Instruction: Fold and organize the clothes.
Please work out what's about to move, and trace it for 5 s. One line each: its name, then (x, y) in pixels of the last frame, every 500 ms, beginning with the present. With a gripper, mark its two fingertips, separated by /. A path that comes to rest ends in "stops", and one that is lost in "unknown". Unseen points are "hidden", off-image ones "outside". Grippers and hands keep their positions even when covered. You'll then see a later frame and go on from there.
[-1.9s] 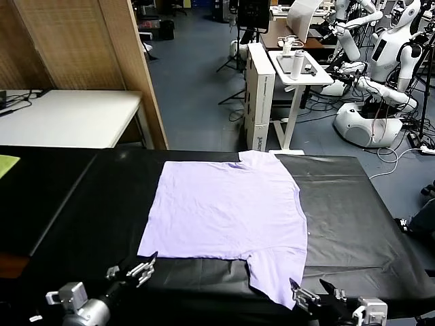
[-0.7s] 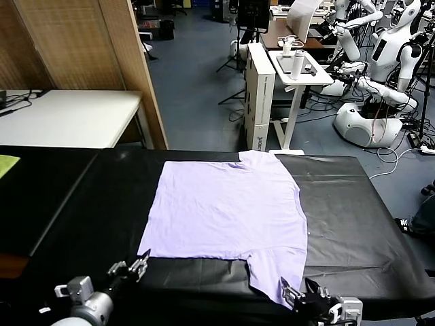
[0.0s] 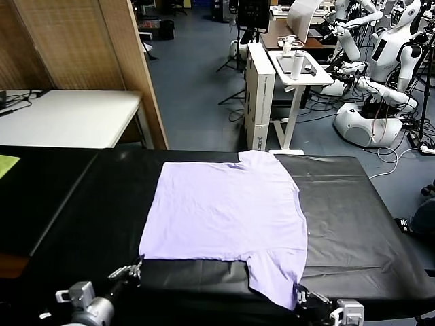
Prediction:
lavender T-shirt: (233, 216) (230, 231) (231, 220) (230, 214) (229, 208) (228, 205) (228, 205) (228, 205) (229, 210) (223, 225) (218, 234)
robot's left gripper: (145, 254)/(147, 254) (137, 266)/(140, 266) (143, 240)/(145, 240) (149, 223)/(152, 223) (149, 218)/(152, 217) (149, 215)/(156, 215) (135, 221)/(160, 220) (136, 232)/(161, 230) (146, 236)/(149, 236) (134, 256)/(137, 256) (119, 270)/(132, 269)
robot's right gripper: (298, 285)/(296, 284) (303, 283)/(301, 283) (306, 239)/(303, 239) (300, 212)/(297, 212) (294, 208)/(292, 208) (300, 208)/(286, 208) (318, 224)/(292, 227) (314, 238)/(292, 241) (306, 247)/(303, 247) (306, 262)/(304, 262) (316, 268)/(291, 273)

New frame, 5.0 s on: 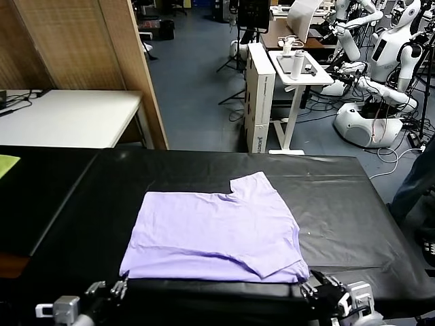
robot's left gripper: (119, 270)/(132, 269) (113, 252)/(142, 252) (126, 208)/(152, 208) (133, 185)/(157, 185) (143, 184)/(165, 184) (141, 190)/(163, 189) (142, 192)/(162, 192) (146, 190)/(160, 190) (152, 191)/(156, 191) (153, 191)/(156, 190) (151, 187)/(153, 187)
robot's right gripper: (316, 268)/(291, 273) (317, 230)/(289, 237) (321, 182)/(295, 186) (304, 175)/(281, 177) (284, 174)/(263, 178) (282, 177)/(262, 181) (278, 180)/(262, 183) (276, 180)/(264, 182) (274, 183)/(269, 184) (271, 178)/(269, 178) (273, 171)/(271, 172)

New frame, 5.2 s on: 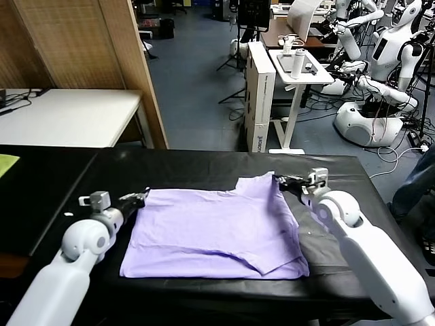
lavender T-shirt: (218, 232) (215, 236) (214, 244) (216, 249) (215, 250) (214, 251) (213, 251) (213, 251) (215, 249) (221, 244) (227, 235)
robot's left gripper: (150, 188)/(152, 188) (144, 197)/(146, 197) (135, 212)/(138, 212) (134, 230)/(136, 230) (131, 235)/(133, 235) (113, 246)/(140, 243) (116, 226)/(142, 222) (119, 227)/(143, 223) (134, 227)/(139, 226) (143, 220)/(145, 220) (151, 204)/(153, 204)
robot's right gripper: (276, 173)/(274, 174) (289, 189)/(287, 189) (293, 215)/(291, 215) (292, 230)/(289, 231) (289, 236)/(287, 237) (300, 222)/(276, 230) (300, 207)/(277, 210) (291, 206)/(269, 208) (281, 209)/(277, 210) (291, 203)/(289, 203) (296, 202)/(294, 202)

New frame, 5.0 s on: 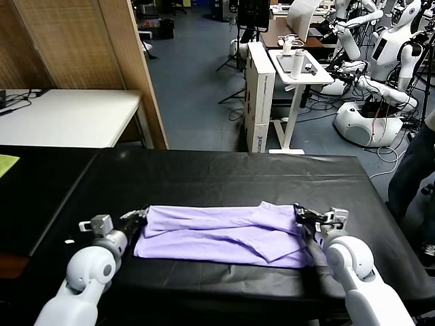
robot's left gripper: (151, 204)/(153, 204) (135, 202)/(154, 200) (133, 212)/(154, 208) (135, 220)/(152, 217) (136, 225)/(153, 222) (138, 228)/(156, 225) (140, 231)/(157, 228) (141, 231)/(158, 228) (146, 232)/(163, 228) (149, 231)/(166, 228) (157, 228)/(159, 228)
robot's right gripper: (295, 202)/(293, 202) (308, 195)/(285, 194) (320, 182)/(294, 185) (327, 196)/(299, 201) (331, 192)/(302, 197) (329, 189)/(299, 195) (330, 190)/(300, 196) (331, 190)/(300, 195) (329, 190)/(299, 195) stops

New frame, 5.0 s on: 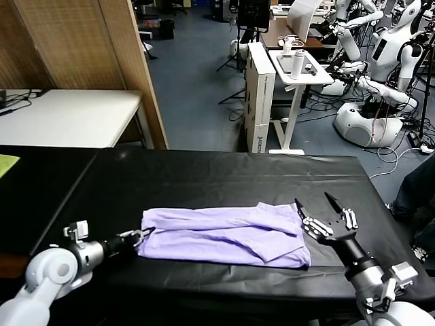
lavender T-shirt: (224, 235) (183, 232) (166, 231) (185, 230) (193, 230) (194, 231) (196, 232) stops
robot's left gripper: (157, 228)/(159, 228) (116, 224)/(119, 224) (101, 217)/(104, 217) (162, 215)/(164, 215) (203, 211)/(205, 211) (217, 217)/(219, 217) (219, 220)/(221, 220) (212, 221)/(229, 222) (173, 216)/(197, 216) (163, 219)/(187, 218) (163, 222)/(188, 222)
robot's right gripper: (327, 190)/(296, 196) (320, 190)/(291, 195) (319, 192)/(290, 196) (327, 200)/(298, 204) (328, 204)/(298, 207) (326, 205)/(297, 209) (324, 206)/(295, 209) (308, 206)/(280, 212) (254, 209)/(230, 220) (221, 221)/(200, 243) (236, 221)/(217, 242)

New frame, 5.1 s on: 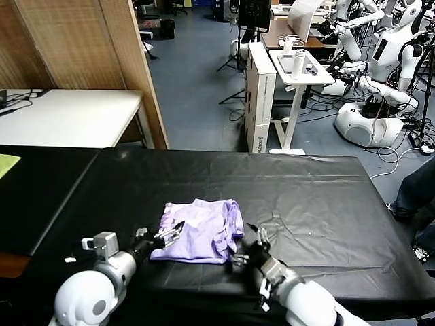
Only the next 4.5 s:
robot's left gripper: (163, 222)/(188, 222) (162, 220)/(187, 220) (162, 225)/(186, 225) (162, 228)/(187, 228) (161, 229)/(187, 229) (162, 229)/(187, 230) (161, 228)/(186, 228) (160, 226)/(185, 226) (153, 229)/(179, 228) (150, 224)/(174, 222)
robot's right gripper: (243, 222)/(223, 242) (256, 219)/(231, 236) (234, 229)/(211, 250) (226, 233)/(209, 253) (218, 239)/(212, 247) (223, 248)/(222, 250) (242, 243)/(229, 254) (255, 204)/(230, 215) (244, 203)/(229, 207) (242, 199)/(232, 201)

